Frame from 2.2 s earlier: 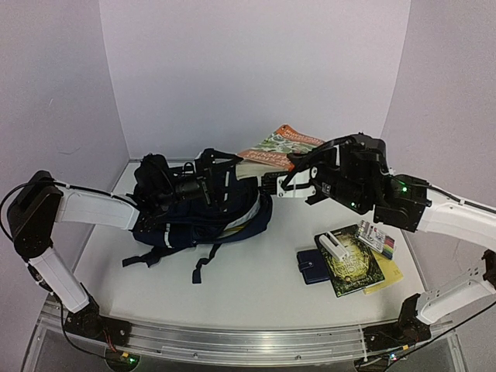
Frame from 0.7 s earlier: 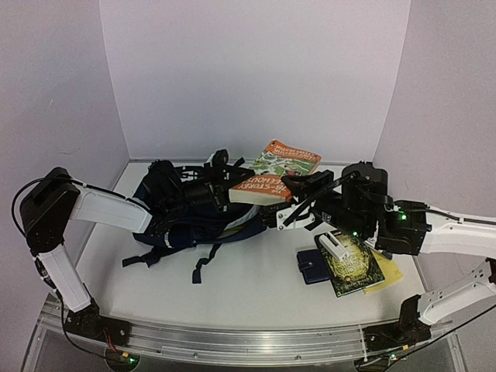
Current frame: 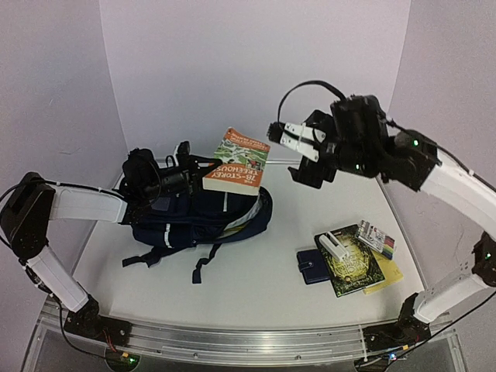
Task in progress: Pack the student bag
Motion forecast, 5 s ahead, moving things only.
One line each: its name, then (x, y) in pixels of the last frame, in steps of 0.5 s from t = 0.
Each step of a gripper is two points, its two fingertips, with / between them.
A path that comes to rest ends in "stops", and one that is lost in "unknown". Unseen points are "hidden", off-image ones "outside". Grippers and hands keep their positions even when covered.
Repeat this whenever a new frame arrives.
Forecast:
orange Treehouse paperback book: (237, 162) (238, 160) (239, 157) (240, 155) (246, 157) (291, 157) (310, 159) (312, 173) (307, 179) (261, 199) (250, 209)
navy blue backpack: (199, 206) (199, 206) (199, 206) (199, 206) (199, 206) (199, 206) (199, 206) (199, 206) (201, 211) (207, 215) (208, 216)
left gripper: (222, 162)/(217, 175) (223, 161)/(217, 174) (224, 159)/(218, 172) (224, 158)/(218, 171) (230, 159)/(223, 170) (235, 158)/(220, 164) (255, 196)/(247, 201) (257, 203)/(253, 206) (238, 178)/(235, 182) stops
right gripper: (298, 147)/(288, 168) (282, 147)/(279, 169) (265, 148)/(268, 170) (250, 148)/(260, 170) (253, 153)/(260, 164) (298, 154)/(304, 165) (317, 158)/(322, 169) (319, 170)/(325, 180) (313, 175)/(319, 186) (266, 192)/(272, 203) (255, 199)/(267, 210)

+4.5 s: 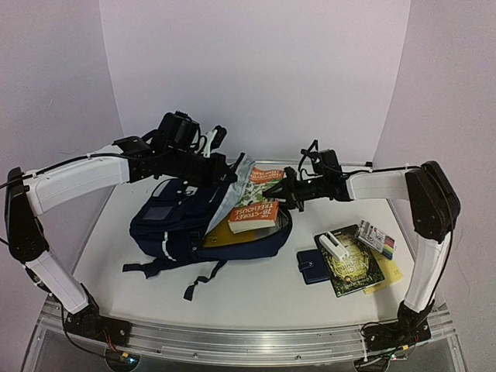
orange Treehouse paperback book: (257, 200) (249, 210) (242, 218) (242, 219) (240, 220) (234, 223) (228, 225) (226, 225) (226, 222) (228, 219) hidden
left gripper: (237, 177)/(234, 181) (236, 178)/(233, 182) (235, 178)/(231, 182) (234, 178)/(231, 182) (234, 180)/(231, 184) (231, 182)/(228, 185) (229, 183)/(226, 187) (227, 183)/(224, 187) (225, 181)/(222, 185) (226, 183)/(223, 187) (226, 202)/(218, 208)
right gripper: (263, 193)/(269, 204) (254, 199)/(267, 211) (250, 200)/(268, 210) (258, 194)/(272, 196) (250, 203)/(264, 206) (252, 202)/(264, 206) (255, 202)/(264, 206) (259, 202)/(267, 207) (263, 203)/(270, 208) (265, 193)/(270, 197) (280, 196)/(284, 200)

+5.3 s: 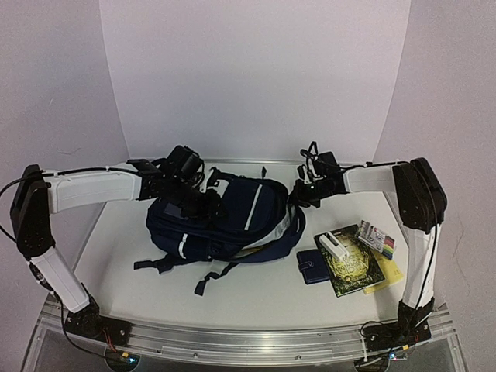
navy blue backpack: (226, 218) (226, 221) (221, 219) (217, 218) (212, 216) (203, 214) (198, 212) stops
left gripper: (226, 214)/(215, 222) (196, 235)/(179, 249) (191, 219)/(177, 232) (189, 201)/(177, 212) (186, 184)/(177, 194) (199, 194)/(187, 202) (190, 212)/(176, 221) (177, 220)/(165, 230) (170, 222)/(160, 231) (167, 221)/(158, 230) (165, 220)/(156, 228)
right gripper: (289, 199)/(294, 203) (288, 206)/(292, 210) (282, 213)/(286, 216) (275, 220)/(280, 222) (267, 228)/(273, 230) (244, 231)/(252, 232) (237, 224)/(244, 231) (232, 231)/(240, 242) (225, 239)/(235, 252) (221, 235)/(232, 249) (223, 236)/(236, 250)

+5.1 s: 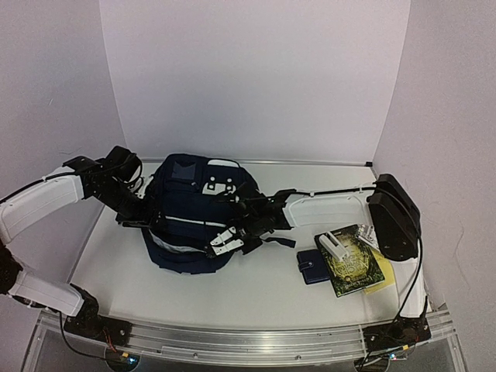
orange Treehouse paperback book: hidden hidden (194, 214) (194, 214) (195, 215) (196, 215) (197, 215) (205, 212) (211, 213) (207, 216) hidden
navy blue backpack: (198, 212) (198, 212) (196, 205) (196, 205) (197, 205) (198, 205) (199, 205) (207, 200) (213, 202) (209, 206) (203, 206)
left gripper: (165, 219)/(156, 228) (164, 218)/(156, 226) (161, 203)/(154, 211) (172, 200)/(166, 206) (183, 197)/(177, 201) (186, 195)/(180, 199) (184, 195)/(178, 199) (187, 178)/(182, 183) (192, 174)/(187, 180) (185, 192)/(179, 197) (178, 199)/(171, 205)
right gripper: (224, 236)/(237, 251) (221, 239)/(234, 253) (222, 189)/(228, 196) (224, 188)/(230, 195) (226, 187)/(232, 194) (228, 185)/(233, 192) (230, 181)/(235, 188) (236, 166)/(240, 172) (239, 171)/(244, 177) (236, 200)/(240, 208) (229, 218)/(234, 226)

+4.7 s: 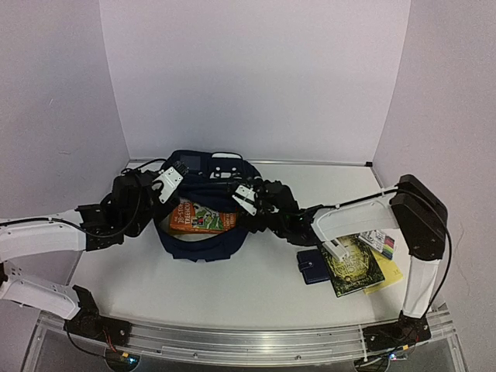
navy blue backpack: (206, 205) (201, 206) (196, 208) (192, 210) (188, 212) (185, 213) stops
left gripper: (178, 199)/(172, 205) (177, 199)/(171, 206) (176, 200)/(170, 208) (177, 206)/(170, 214) (180, 218)/(172, 226) (183, 227)/(173, 235) (184, 229)/(175, 236) (174, 218)/(166, 228) (169, 227)/(161, 235) (176, 224)/(168, 235) (183, 232)/(174, 241)
right gripper: (234, 213)/(238, 222) (225, 223)/(231, 230) (216, 233)/(224, 238) (214, 236)/(223, 241) (220, 232)/(230, 238) (224, 230)/(234, 239) (219, 231)/(233, 246) (218, 229)/(233, 240) (220, 233)/(233, 241) (220, 220)/(226, 225) (228, 217)/(233, 221)

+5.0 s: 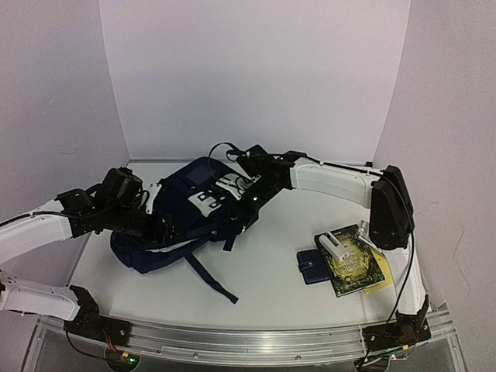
navy blue backpack: (181, 215) (182, 215) (200, 209) (219, 204) (233, 200) (232, 202) stops
left gripper: (183, 232)/(174, 241) (189, 236)/(181, 248) (190, 228)/(183, 238) (192, 220)/(186, 228) (195, 215)/(190, 221) (204, 221)/(199, 227) (213, 226)/(208, 232) (214, 225)/(209, 230) (193, 217)/(189, 222) (211, 228)/(204, 235) (212, 221)/(206, 228)

